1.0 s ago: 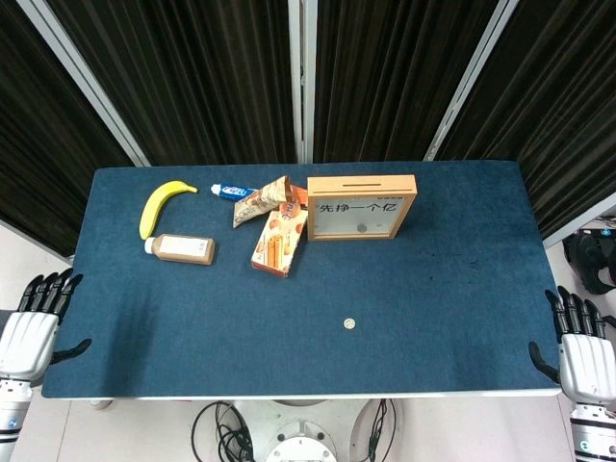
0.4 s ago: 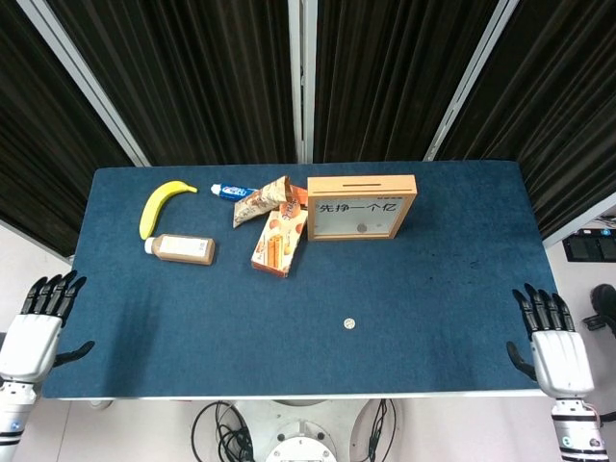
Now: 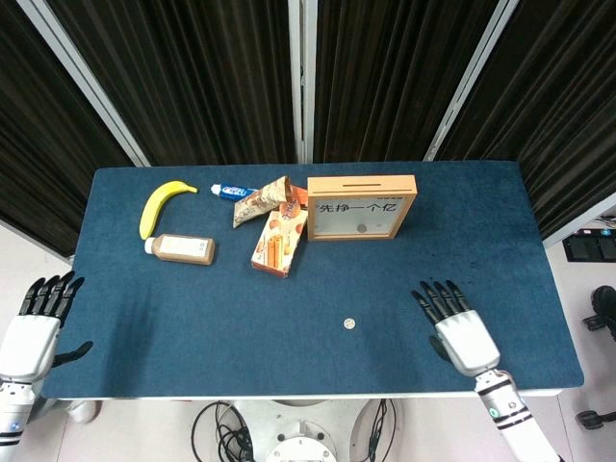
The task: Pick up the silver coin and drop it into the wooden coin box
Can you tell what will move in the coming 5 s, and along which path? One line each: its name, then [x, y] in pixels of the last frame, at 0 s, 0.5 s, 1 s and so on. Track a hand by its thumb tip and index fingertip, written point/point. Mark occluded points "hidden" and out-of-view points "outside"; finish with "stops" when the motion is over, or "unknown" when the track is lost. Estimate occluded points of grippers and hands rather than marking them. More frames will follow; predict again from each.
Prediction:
silver coin: [349, 323] [349, 323] [349, 323] [349, 323] [350, 324] [352, 326] [355, 328] [356, 328] [356, 328] [358, 324] [378, 258]
left robot hand: [91, 343]/[83, 278] [82, 344]/[70, 279] [79, 344]/[67, 279] [76, 344]/[63, 279] [75, 344]/[62, 279] [74, 344]/[60, 279] [74, 345]/[60, 280] [75, 346]/[60, 281] stops
right robot hand: [431, 337]/[413, 292] [377, 339]/[353, 301] [365, 336]/[348, 313] [358, 334]/[345, 315] [358, 332]/[346, 316] [356, 330]/[348, 319] [358, 331]/[350, 318] [359, 331]/[349, 316] [357, 331]/[352, 322] [359, 326]/[354, 319] [379, 261]/[377, 253]

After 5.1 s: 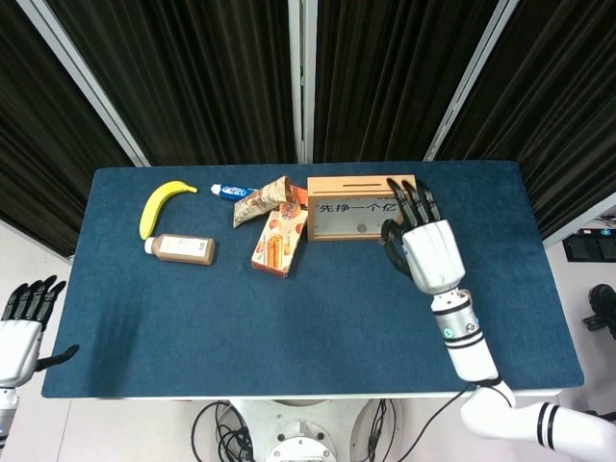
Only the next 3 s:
silver coin: [383, 242] [390, 183] [381, 180] [375, 182] [374, 185] [363, 218] [359, 228]
right robot hand: [384, 244]/[383, 237] [392, 187]/[390, 178] [381, 184]/[381, 176] [375, 185]/[375, 178] [374, 188]/[373, 181] [376, 189]/[378, 152] [424, 221]/[423, 167]

